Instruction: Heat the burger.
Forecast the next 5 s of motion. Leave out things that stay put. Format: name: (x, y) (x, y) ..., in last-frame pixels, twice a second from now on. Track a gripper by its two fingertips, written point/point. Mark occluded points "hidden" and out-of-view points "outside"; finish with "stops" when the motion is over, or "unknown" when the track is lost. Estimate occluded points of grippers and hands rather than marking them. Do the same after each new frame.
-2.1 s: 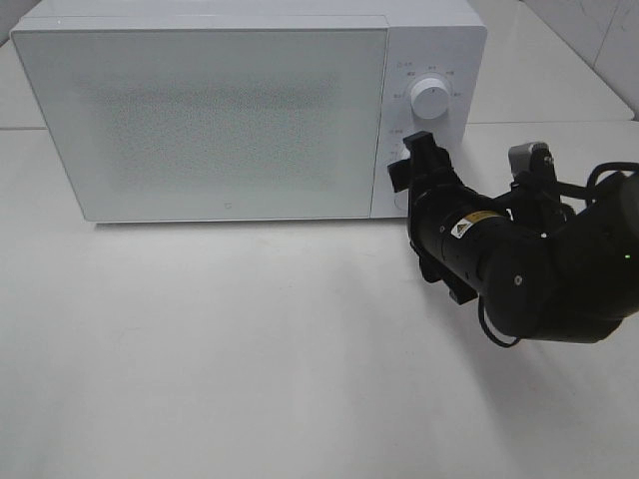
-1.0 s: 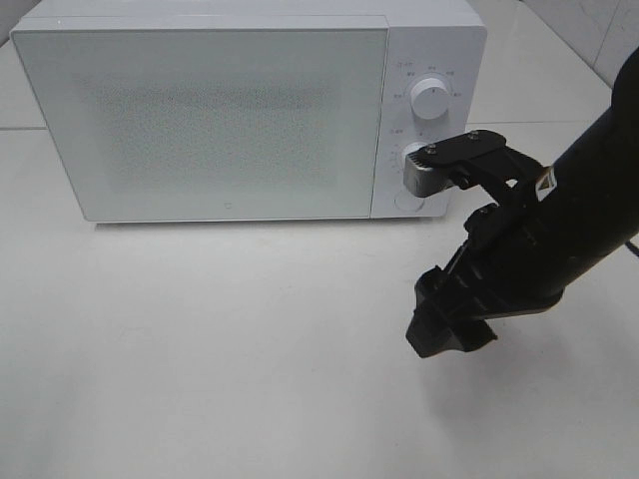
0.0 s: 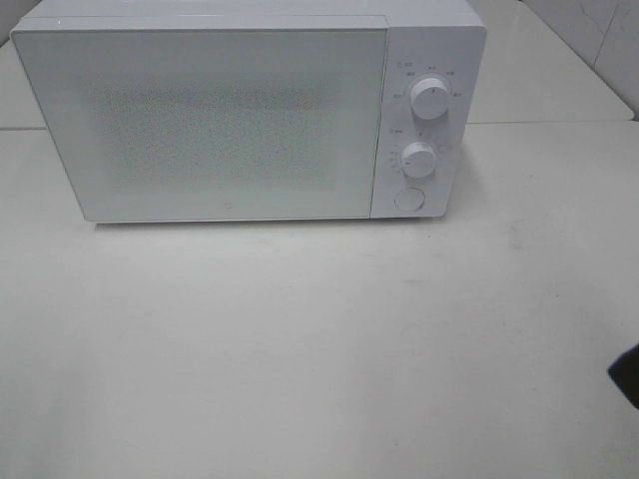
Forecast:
black robot gripper: (637, 329)/(610, 371) outside outside outside outside outside outside outside (607, 148)/(608, 204) (529, 188)/(521, 247) (440, 213)/(422, 270)

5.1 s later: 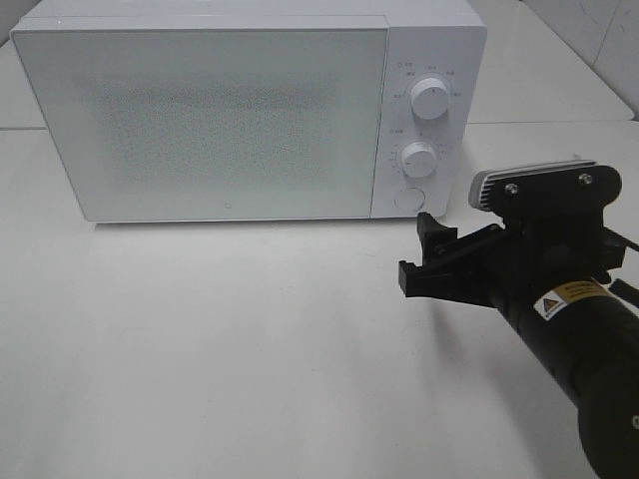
white microwave door: (214, 126) (214, 126) (214, 126) (214, 126) (214, 126) (214, 126) (214, 126) (214, 126) (214, 126) (214, 126) (208, 151)
black robot gripper: (422, 217)/(402, 273) (418, 213)/(394, 264) (435, 190)/(428, 230) (459, 205)/(459, 239) (450, 230)/(453, 253) (435, 217)/(437, 234) (415, 208)/(417, 220) (410, 197)/(411, 207) (405, 196)/(406, 205) (401, 197)/(402, 205) (401, 193)/(402, 201)

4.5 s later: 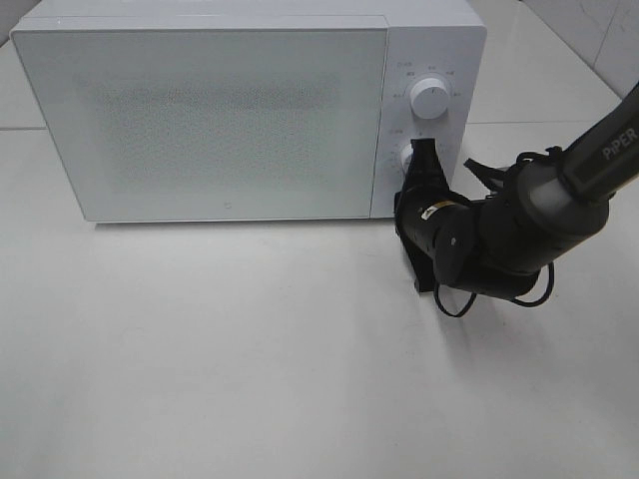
white microwave door: (214, 126) (208, 151) (184, 176) (148, 202) (111, 227) (97, 237) stops
black robot gripper: (401, 197)/(402, 205) (401, 193)/(402, 201) (402, 193)/(403, 201) (402, 195)/(403, 204) (403, 197)/(403, 207) (400, 204)/(405, 221) (394, 216)/(408, 242) (388, 227)/(412, 262) (414, 249)/(490, 280) (419, 255)/(503, 273) (405, 247)/(460, 252)

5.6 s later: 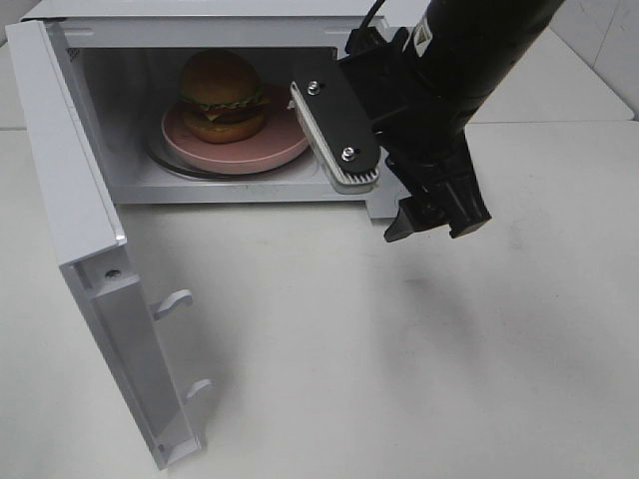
pink plate: (240, 130) (240, 130) (240, 130) (240, 130) (240, 130) (240, 130) (242, 126) (249, 120) (251, 128) (244, 133) (260, 150)
burger: (223, 97) (223, 97) (223, 97) (223, 97) (223, 97) (223, 97) (226, 94) (237, 89) (240, 94) (231, 94) (245, 108)
black robot gripper: (388, 237)/(411, 228) (328, 213)/(343, 198) (290, 202)/(295, 182) (268, 192)/(270, 188) (251, 180)/(251, 204) (253, 171)/(253, 189) (256, 159)/(256, 173) (258, 151)/(258, 163) (266, 159)/(266, 171) (276, 165)/(276, 177) (299, 182)/(300, 195)

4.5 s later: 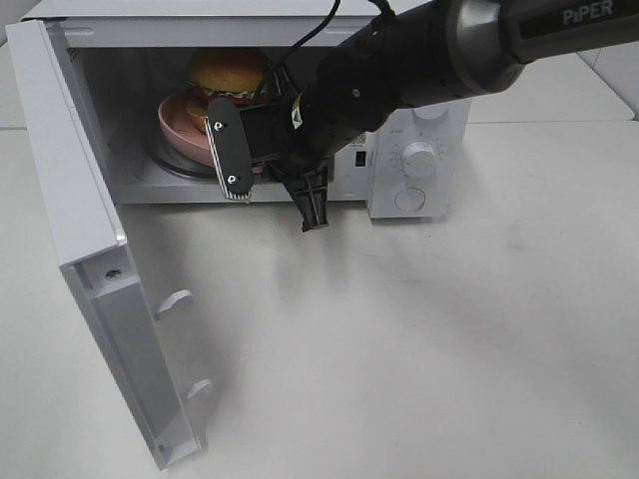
pink plate: (244, 132) (261, 151) (278, 171) (327, 189) (401, 214) (497, 237) (586, 234) (637, 222) hidden hidden hidden
burger: (231, 93) (247, 109) (262, 125) (308, 136) (375, 153) (463, 168) (566, 162) (637, 155) hidden hidden hidden
black robot gripper: (277, 165)/(277, 177) (301, 184)/(302, 196) (326, 203)/(327, 216) (381, 226)/(384, 241) (457, 262)/(463, 283) (546, 300)/(557, 327) (606, 310)/(617, 339) outside outside outside outside

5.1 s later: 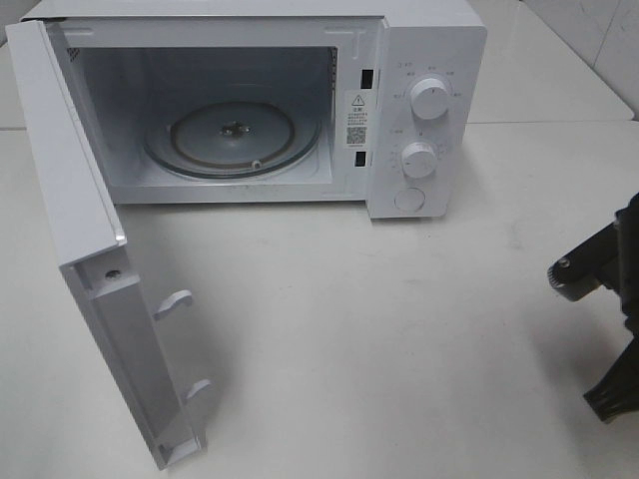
black robot gripper: outside (624, 377)/(619, 404) (620, 382)/(608, 415) (608, 369)/(594, 406) (589, 339)/(579, 377) outside outside outside outside outside outside

